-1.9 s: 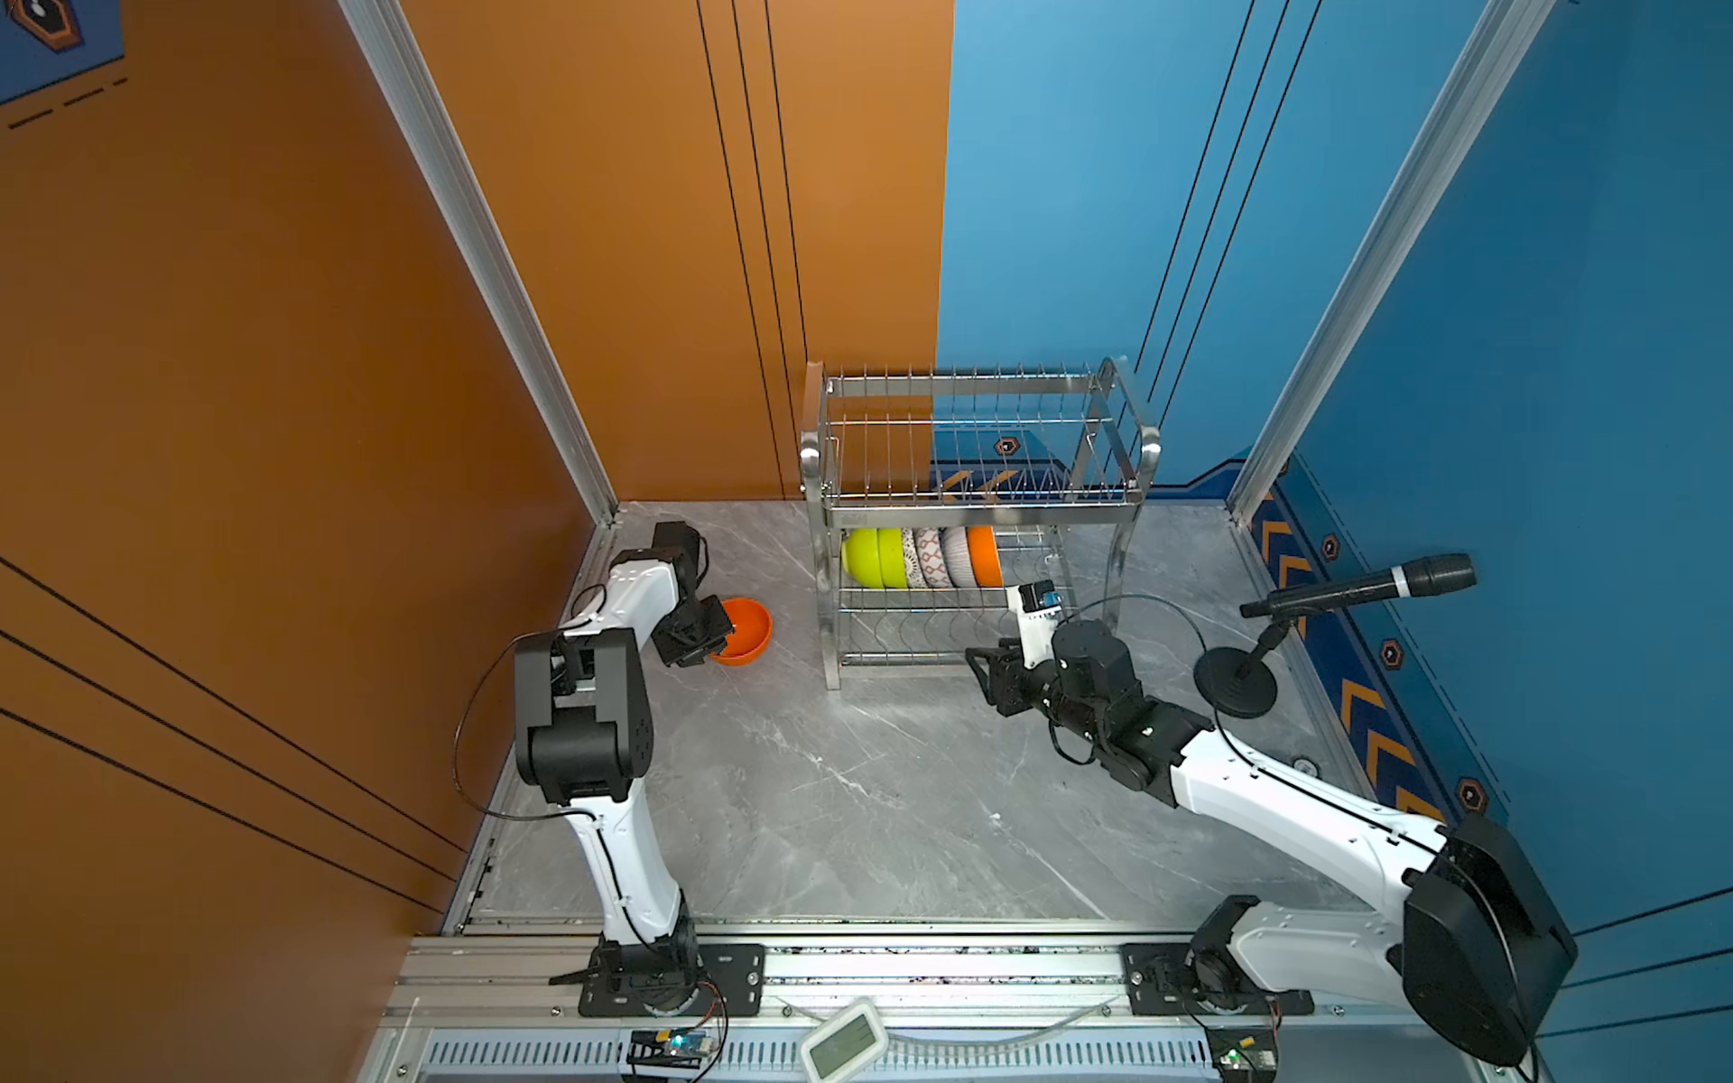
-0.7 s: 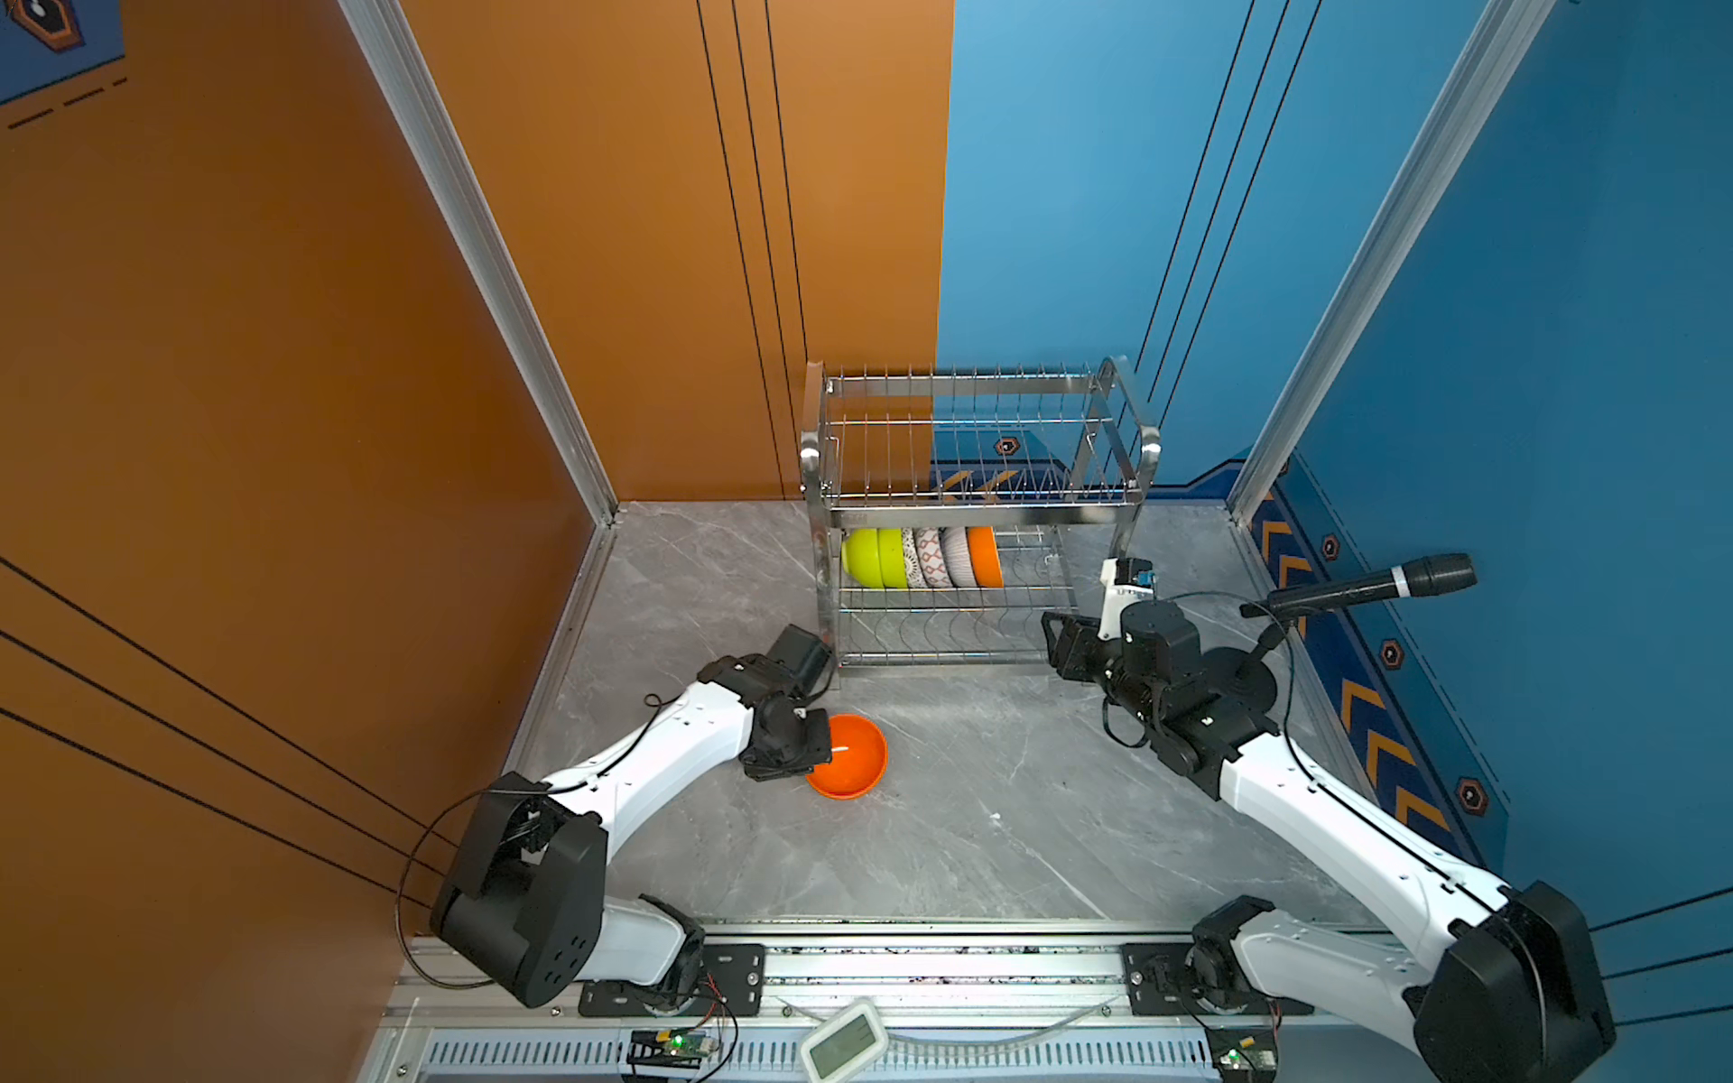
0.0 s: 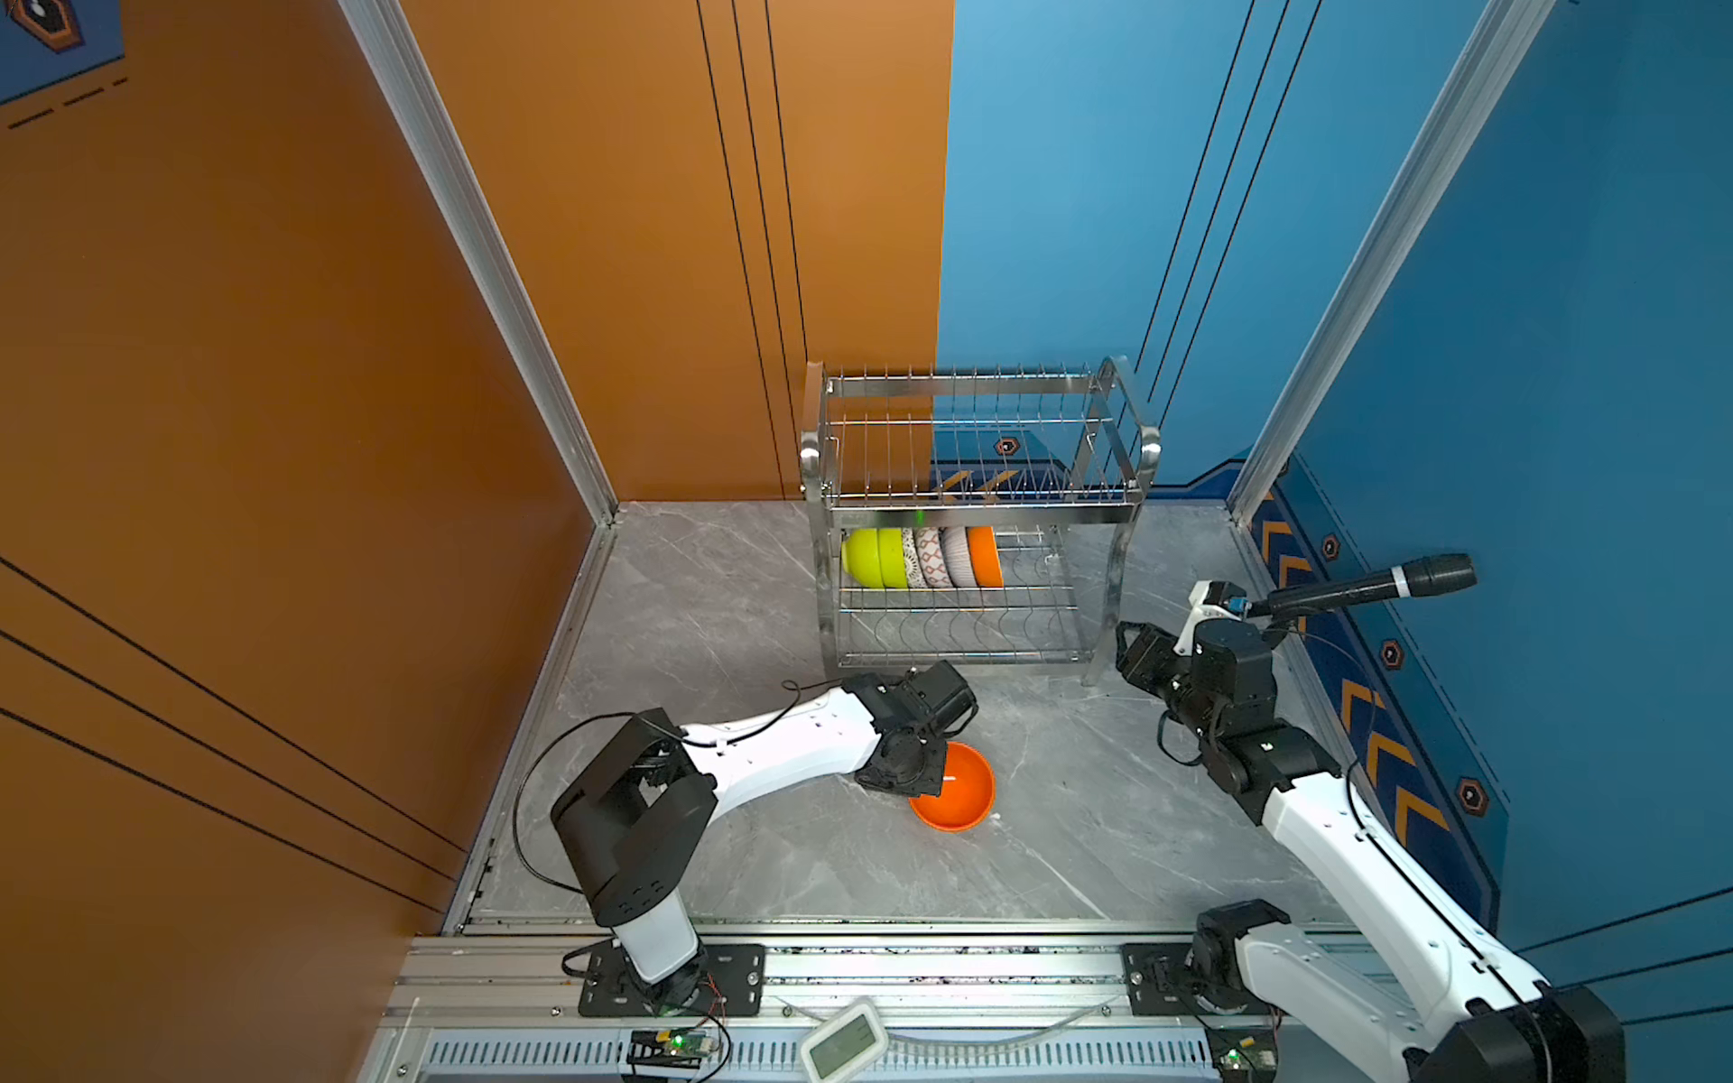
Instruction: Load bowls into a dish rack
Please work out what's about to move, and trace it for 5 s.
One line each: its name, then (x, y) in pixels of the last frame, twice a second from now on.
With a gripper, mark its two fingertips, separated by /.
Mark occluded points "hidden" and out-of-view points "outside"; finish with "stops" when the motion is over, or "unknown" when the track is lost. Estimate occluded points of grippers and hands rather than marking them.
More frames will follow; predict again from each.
two-tier metal dish rack: (975, 512) (975, 512) (975, 512) (975, 512) (975, 512) (974, 512) (971, 512) (967, 512) (931, 521) (907, 527) (904, 528)
robot's left gripper: (910, 780)/(915, 781) (907, 778)/(931, 782) (817, 711)/(869, 709) (790, 661)/(852, 664) (803, 620)/(842, 622) (815, 604)/(835, 605) (822, 605)/(837, 606) (818, 601)/(832, 602) (775, 610)/(789, 610) (746, 606)/(771, 603) (720, 618)/(783, 607)
robot's right gripper: (1120, 627)/(1150, 642) (1138, 625)/(1166, 642) (1128, 612)/(1160, 628) (1092, 610)/(1135, 611) (1087, 596)/(1128, 594) (1085, 592)/(1118, 591) (1096, 590)/(1110, 590) (1092, 591)/(1105, 590) (1054, 611)/(1068, 609) (1031, 628)/(1045, 628) (1022, 620)/(1067, 619)

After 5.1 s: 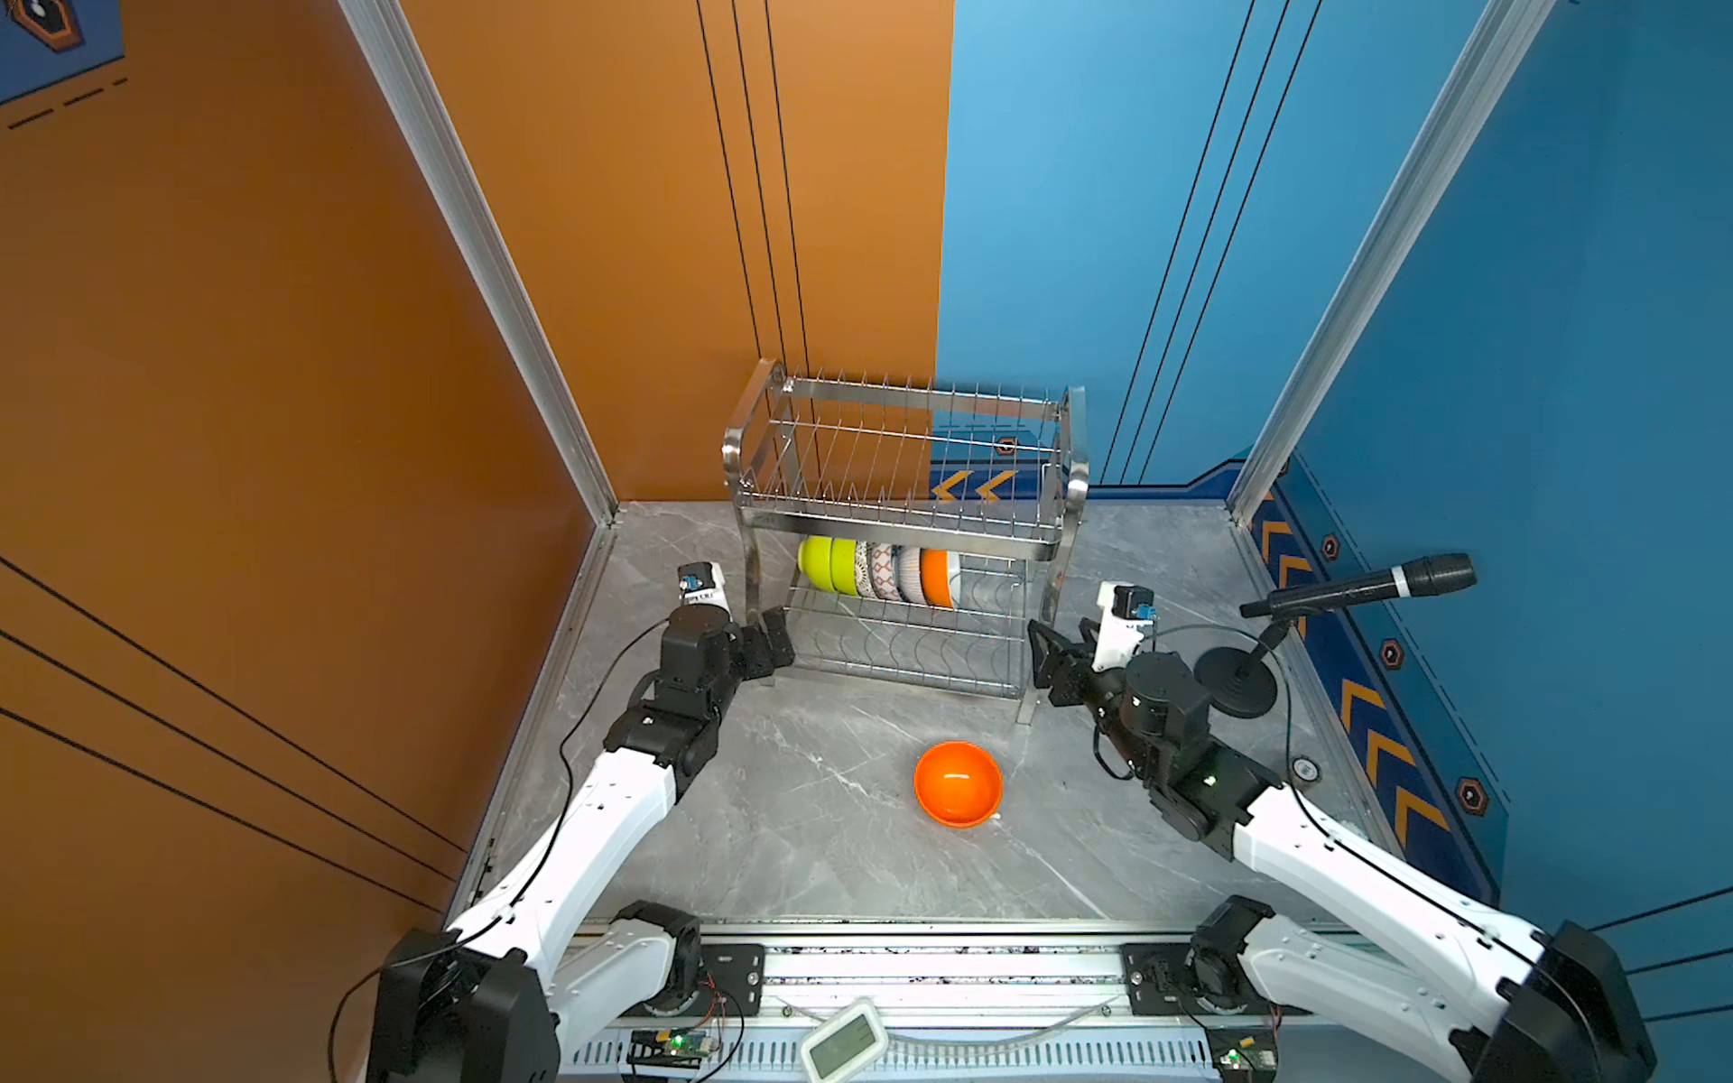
orange bowl: (959, 785) (959, 785) (959, 785) (959, 785) (959, 785) (959, 785) hidden (960, 763) (1012, 721) (1065, 678) (1102, 634)
robot's left gripper: (712, 626)/(780, 612) (705, 675)/(773, 661) (722, 679)/(782, 665) (718, 678)/(776, 660) (709, 680)/(767, 659) (705, 680)/(762, 657) (703, 680)/(759, 656) (706, 674)/(762, 651) (720, 670)/(773, 652) (740, 664)/(791, 654) (758, 660)/(808, 657)
robot's right gripper: (1031, 625)/(1079, 624) (1013, 719)/(1057, 704) (947, 779)/(980, 753) (926, 812)/(950, 788) (915, 820)/(931, 803) (917, 816)/(923, 809) (925, 811)/(930, 805) (929, 798)/(932, 795) (987, 776)/(990, 774) (1097, 688)/(1100, 689) (1070, 613)/(1073, 614)

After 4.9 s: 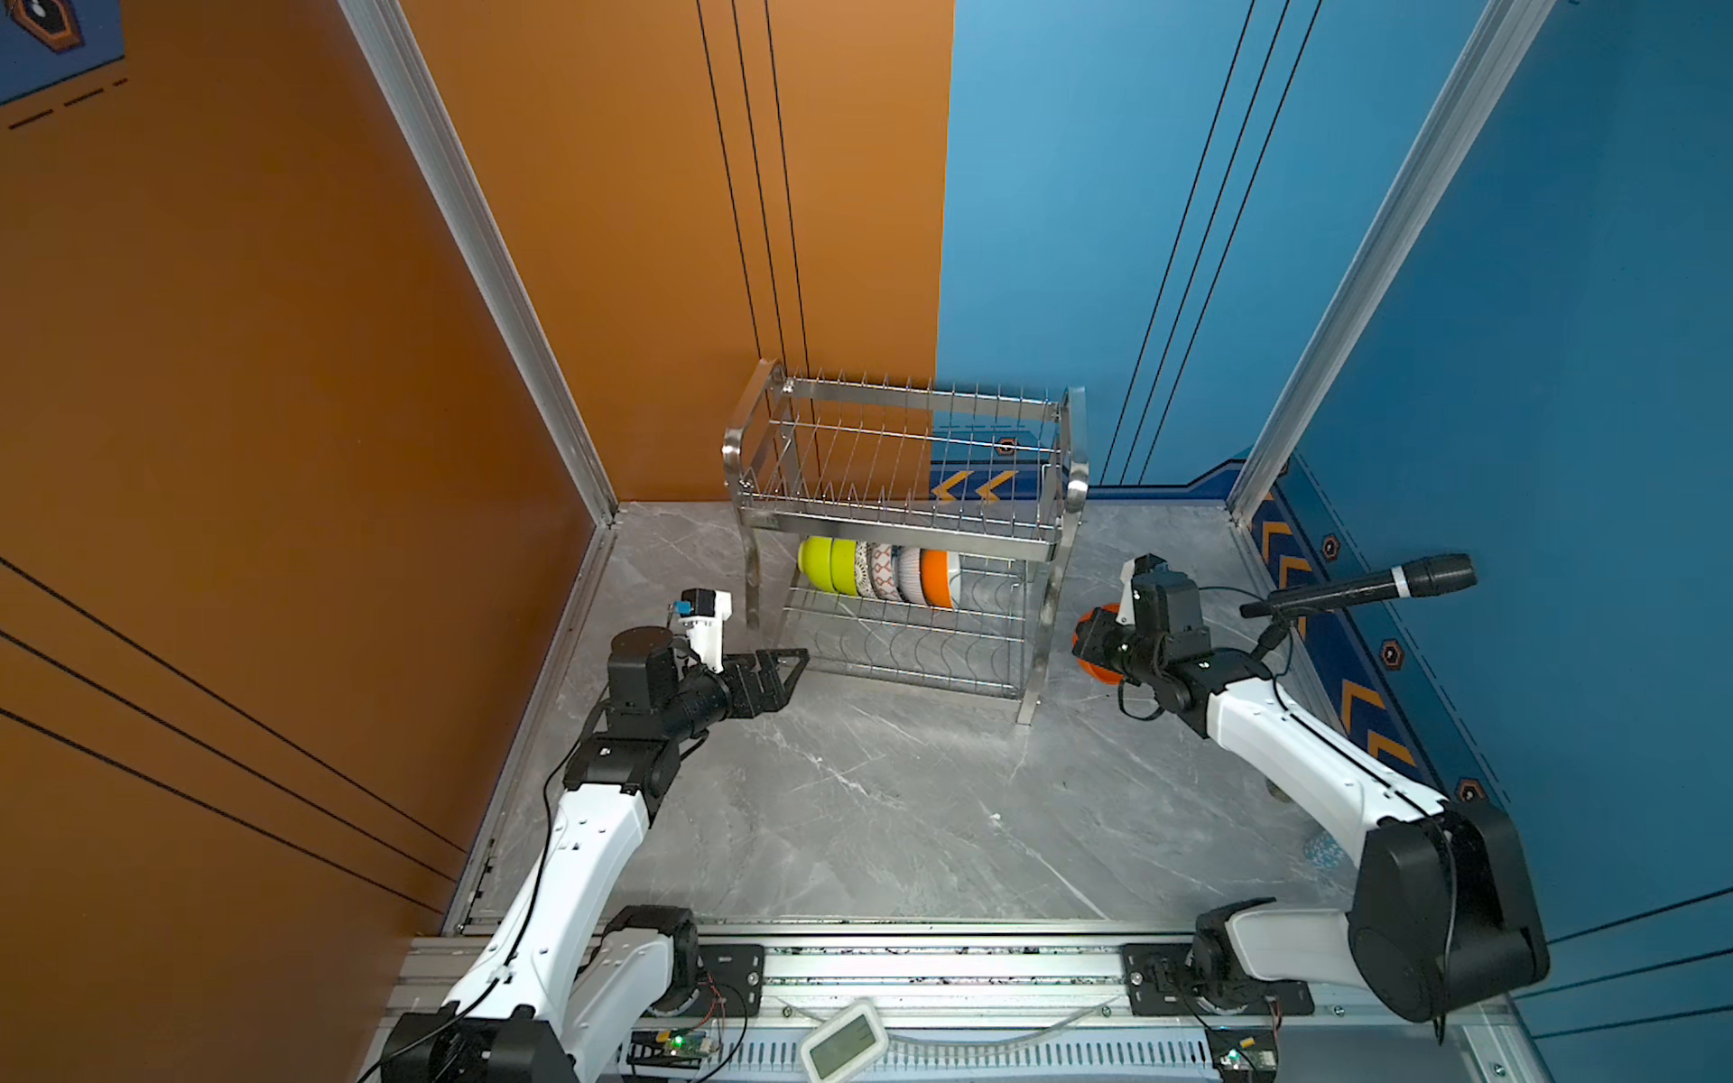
orange bowl: (1108, 644) (1081, 603) (1054, 590) (1034, 584) (1018, 580) (1005, 570) (991, 560) (977, 571) stops
robot's right gripper: (1080, 627)/(1082, 628) (1056, 593)/(1059, 594) (1041, 585)/(1043, 585) (1032, 583)/(1033, 583) (1015, 576)/(1016, 576) (998, 573)/(999, 573) stops

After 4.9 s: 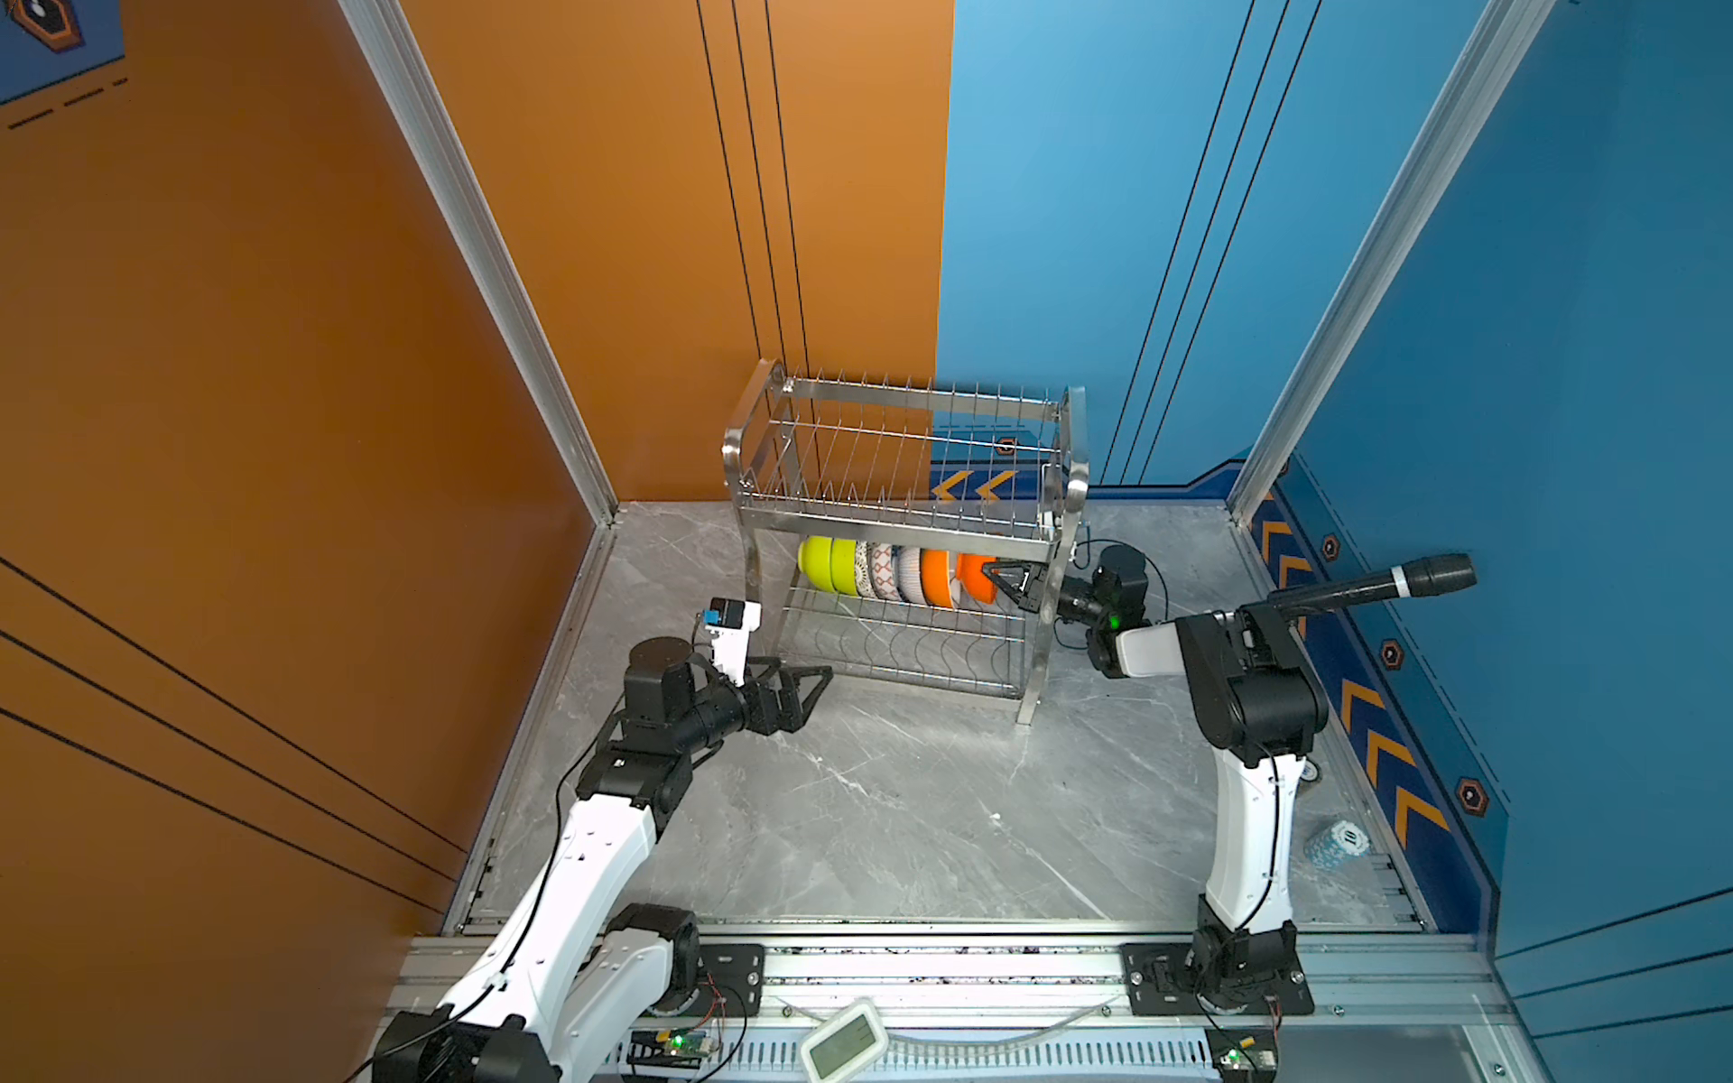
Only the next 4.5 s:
robot's left gripper: (781, 662)/(831, 673) (784, 663)/(833, 674) (785, 663)/(834, 675) (738, 652)/(800, 657) (667, 664)/(738, 650) (646, 660)/(720, 645) (630, 685)/(701, 668) (636, 678)/(704, 663) (643, 672)/(709, 658) (681, 655)/(746, 652)
robot's right gripper: (985, 567)/(986, 567) (990, 577)/(992, 577) (997, 581)/(1000, 581) (1016, 584)/(1025, 585) (1038, 592)/(1066, 598) (1053, 621)/(1115, 622) (1090, 660)/(1160, 661) (1126, 669)/(1196, 675) (1133, 654)/(1202, 663) (1129, 644)/(1196, 653)

